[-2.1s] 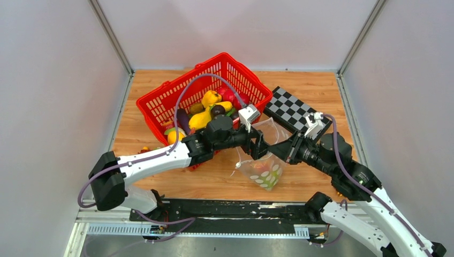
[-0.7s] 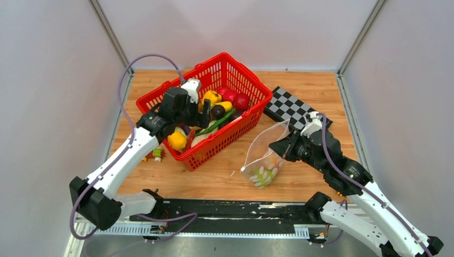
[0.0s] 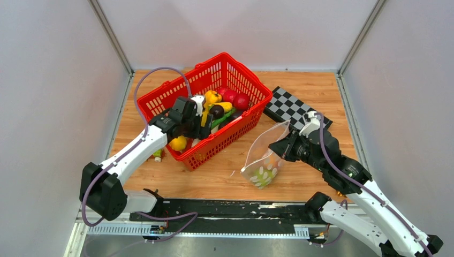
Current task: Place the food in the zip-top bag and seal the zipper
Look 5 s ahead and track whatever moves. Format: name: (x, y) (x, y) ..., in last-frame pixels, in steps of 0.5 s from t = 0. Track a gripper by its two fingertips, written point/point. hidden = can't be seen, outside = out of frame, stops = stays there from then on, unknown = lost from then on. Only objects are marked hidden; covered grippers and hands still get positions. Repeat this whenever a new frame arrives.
long green chili pepper: (217, 121) (217, 120) (217, 119) (217, 119) (218, 119) (216, 115) (212, 100) (215, 105) (221, 108) stops
robot's left gripper: (192, 132)/(210, 136) (197, 125)/(206, 126) (192, 122)/(208, 124) (205, 124)/(214, 127) (209, 126)/(211, 127) (205, 120)/(206, 121) (197, 110)/(198, 111) (183, 113)/(199, 118) (222, 85)/(235, 91) (232, 96)/(243, 102) (238, 97)/(250, 104)

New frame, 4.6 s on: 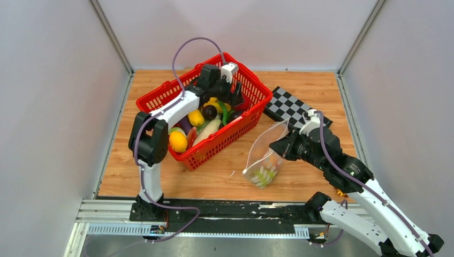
red apple: (240, 102) (240, 103) (239, 103) (236, 101) (232, 100) (237, 111) (247, 126) (256, 140) (256, 141) (257, 156) (257, 164)
robot's left gripper: (232, 95)/(244, 101) (238, 97)/(250, 104) (237, 99)/(247, 107) (231, 94)/(243, 102) (227, 95)/(239, 104) (236, 106)/(244, 119) (258, 136)/(262, 151) (253, 134)/(262, 147) (249, 134)/(260, 146) (254, 136)/(265, 149) (256, 133)/(266, 147)
robot's right gripper: (271, 144)/(272, 145) (271, 145)/(272, 145) (271, 145)/(272, 146) (271, 145)/(272, 146) (270, 145)/(271, 145) (267, 144)/(268, 145) (265, 144)/(265, 144) (268, 144)/(268, 144) (261, 143)/(262, 143) (266, 142)/(267, 142) (268, 144)/(269, 144)

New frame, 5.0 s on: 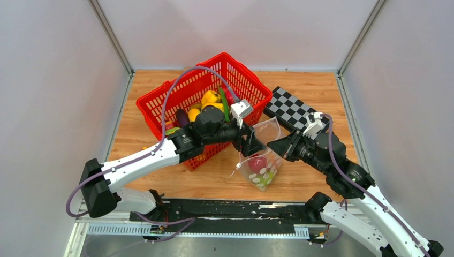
yellow lemon: hidden hidden (178, 142) (178, 142) (179, 143) (180, 145) (181, 146) (181, 146) (181, 151) stops
robot's left gripper: (256, 133)/(266, 147) (235, 117)/(250, 132) (179, 109)/(200, 109) (165, 122)/(185, 115) (168, 133)/(186, 125) (169, 136)/(186, 126) (170, 135)/(188, 124) (173, 140)/(191, 130) (175, 145)/(193, 136) (172, 142)/(193, 141) (172, 141)/(193, 144)

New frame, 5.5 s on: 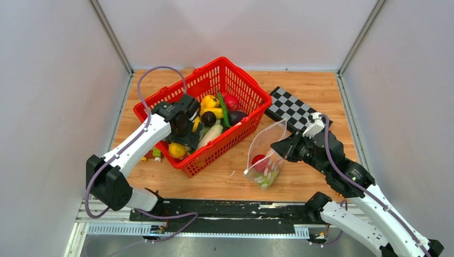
yellow lemon: (177, 150) (177, 148) (185, 133) (225, 131) (255, 145) (258, 150) (255, 157) (256, 157) (256, 157) (257, 159) (257, 164)
robot's left gripper: (172, 144)/(192, 149) (172, 144)/(186, 148) (181, 128)/(196, 131) (226, 120)/(237, 124) (259, 135)/(269, 141) (259, 139)/(271, 146) (257, 135)/(273, 146) (245, 128)/(262, 141) (194, 121)/(215, 127) (185, 140)/(205, 144) (193, 146)/(208, 150)

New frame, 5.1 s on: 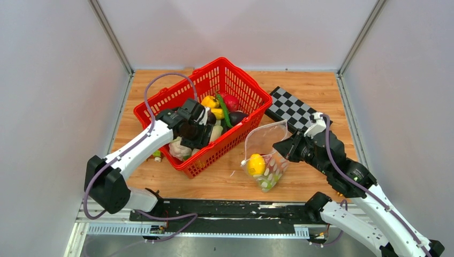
yellow oblong mango: hidden hidden hidden (192, 122) (192, 122) (192, 122) (192, 121) (190, 118) (189, 115) (190, 115) (191, 110)
long green chili pepper: (223, 110) (223, 110) (222, 102) (228, 103) stops
white radish with green leaves: (210, 137) (209, 134) (207, 118) (216, 121) (220, 122) stops
robot's left gripper: (195, 148)/(207, 151) (195, 141)/(206, 144) (192, 128)/(203, 129) (201, 127)/(220, 129) (177, 121)/(198, 120) (178, 122)/(198, 121) (185, 122)/(203, 126) (190, 116)/(199, 118) (185, 113)/(201, 115) (182, 117)/(197, 119) (181, 111)/(193, 112)

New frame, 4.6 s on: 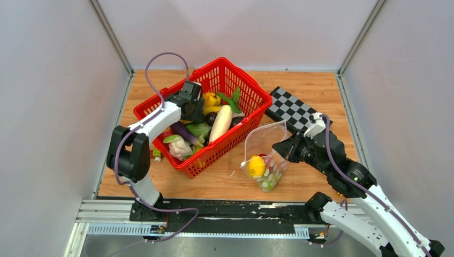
yellow oblong mango: (190, 115) (192, 109) (196, 104) (236, 113) (256, 129) (265, 141) (275, 153) stops
robot's left gripper: (182, 117)/(196, 119) (180, 109)/(193, 111) (190, 99)/(202, 101) (235, 112)/(243, 118) (251, 130)/(257, 137) (260, 139)/(266, 146) (260, 140)/(272, 150) (248, 122)/(263, 135) (205, 102)/(225, 105) (192, 101)/(212, 99) (194, 107)/(212, 102)

